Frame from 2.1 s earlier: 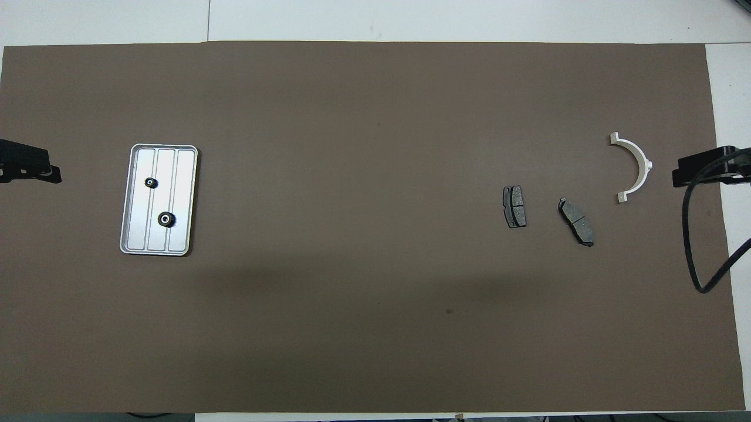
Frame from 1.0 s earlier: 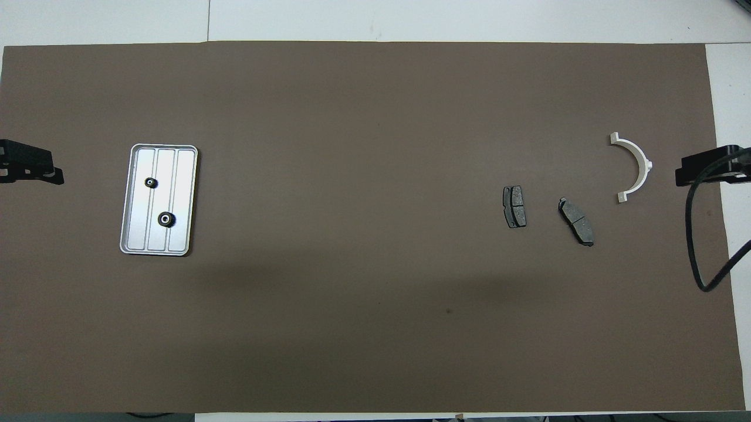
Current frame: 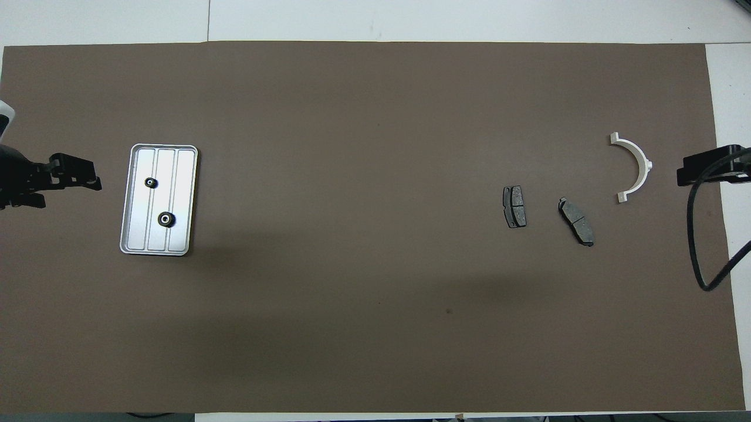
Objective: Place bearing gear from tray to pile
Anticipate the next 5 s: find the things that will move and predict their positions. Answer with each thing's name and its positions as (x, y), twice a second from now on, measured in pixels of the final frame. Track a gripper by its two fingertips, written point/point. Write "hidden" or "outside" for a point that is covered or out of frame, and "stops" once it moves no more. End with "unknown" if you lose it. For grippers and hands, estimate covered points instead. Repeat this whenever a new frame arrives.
large black bearing gear: (167, 219) (167, 219) (167, 219) (167, 219) (167, 219) (167, 219) (167, 219) (167, 219) (163, 204) (200, 181) (266, 175)
robot's left gripper: (101, 184)/(49, 200) (142, 198)/(97, 212) (167, 204)/(128, 215) (179, 205)/(143, 215) (174, 207)/(149, 214) (175, 209)/(149, 216) (175, 212)/(150, 219) (172, 213)/(157, 218) (161, 199)/(145, 204) (199, 169)/(183, 176) (296, 165)/(281, 174)

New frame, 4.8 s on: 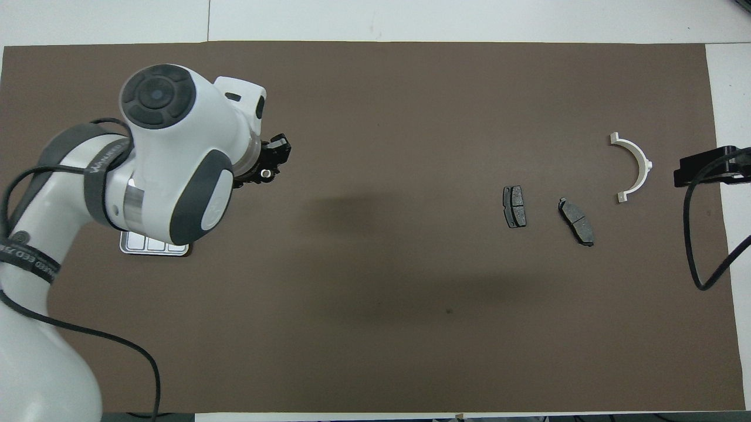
large black bearing gear: (266, 175) hidden hidden hidden hidden (360, 177) (360, 177) (360, 177) (360, 177) hidden hidden
robot's left gripper: (269, 166)/(253, 175) (327, 156)/(314, 165) (357, 159)/(345, 168) (365, 164)/(353, 173) (364, 168)/(352, 178) (359, 156)/(327, 180) (283, 133)/(249, 157) (205, 151)/(165, 165) (169, 160)/(132, 167) (158, 168)/(128, 173) (157, 175)/(128, 179)
robot's right gripper: outside/(682, 177) outside/(681, 175) (744, 166)/(674, 166) (724, 150)/(657, 150) (722, 146)/(655, 146) (713, 143)/(648, 143) (639, 109)/(581, 111) (503, 101)/(450, 108) (407, 139)/(358, 147) (386, 155)/(340, 161) (380, 157)/(337, 162)

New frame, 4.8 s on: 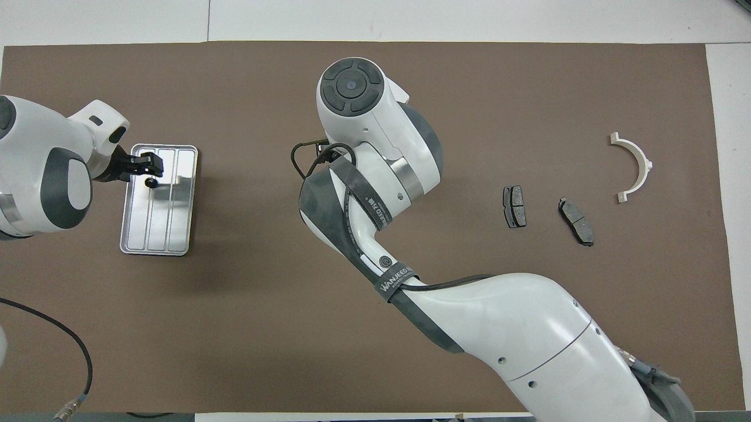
small black bearing gear: (150, 183) (150, 183) (150, 183) (150, 183) (150, 183) (150, 183) (149, 181) (151, 173) (192, 167) (251, 163) (309, 159)
robot's left gripper: (157, 172)/(127, 177) (156, 176)/(133, 180) (157, 176)/(135, 180) (158, 176)/(136, 180) (159, 177)/(137, 181) (157, 178)/(141, 180) (154, 178)/(144, 179) (151, 167)/(141, 170) (173, 160)/(162, 163) (234, 150)/(224, 155) (325, 151)/(316, 158)
robot's right gripper: (382, 156)/(338, 161) (375, 159)/(333, 163) (379, 169)/(340, 173) (382, 172)/(342, 177) (381, 173)/(342, 177) (381, 176)/(342, 180) (375, 176)/(347, 179) (370, 176)/(355, 177) (380, 162)/(365, 163) (477, 106)/(458, 106) (623, 90)/(604, 92)

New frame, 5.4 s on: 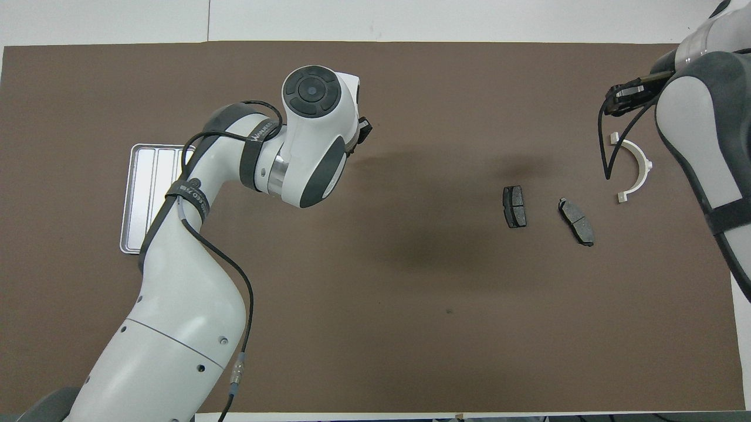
robot's left gripper: (347, 147)/(339, 153) (354, 151)/(346, 157) (357, 154)/(349, 160) (356, 155)/(348, 161) (363, 149)/(340, 165) (347, 133)/(315, 159) (256, 105)/(217, 138) (135, 128)/(82, 162) (21, 178)/outside (16, 189)/outside (17, 189)/outside
robot's right gripper: (627, 105)/(609, 107) (602, 132)/(586, 135) (589, 150)/(574, 153) (584, 157)/(569, 160) (579, 158)/(565, 161) (585, 157)/(557, 163) (593, 145)/(550, 153) (570, 111)/(520, 122) (463, 133)/(412, 140) (389, 164)/(344, 169) (386, 161)/(343, 165)

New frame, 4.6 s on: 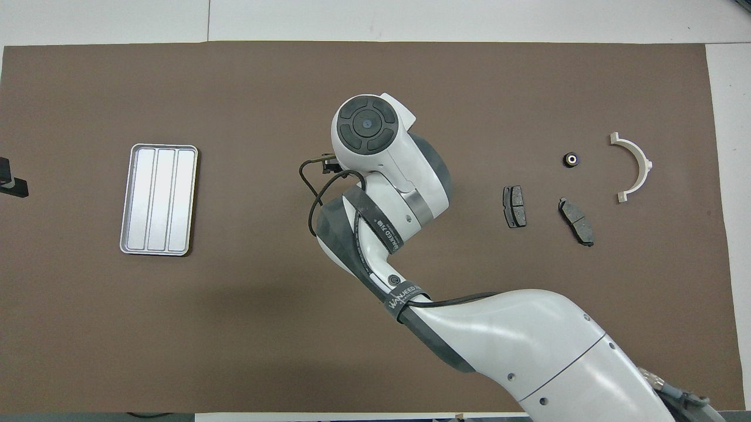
robot's left gripper: (17, 189)/outside (17, 189)/outside (29, 187)/outside (32, 189)/outside (36, 191)/outside (50, 188)/outside (76, 183)/(15, 197) (78, 182)/(17, 195) (78, 182)/(17, 195) (97, 181)/(35, 192) (93, 181)/(31, 192)
robot's right gripper: (386, 165)/(342, 169) (384, 159)/(342, 163) (382, 154)/(341, 158) (380, 157)/(341, 161) (378, 163)/(339, 169) (372, 163)/(340, 168) (361, 164)/(348, 166) (363, 162)/(351, 164) (391, 143)/(378, 144) (435, 109)/(421, 110) (560, 85)/(543, 88)

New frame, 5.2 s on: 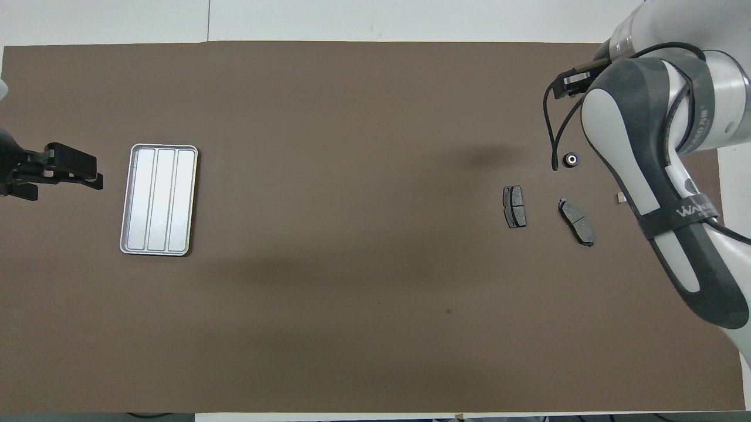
robot's right gripper: (584, 88)/(568, 92) (568, 120)/(553, 123) (553, 147)/(540, 151) (552, 152)/(539, 155) (547, 152)/(534, 155) (544, 155)/(532, 158) (547, 155)/(529, 159) (562, 141)/(521, 150) (625, 109)/(569, 121) (698, 151)/(627, 164) (742, 191)/(668, 197)

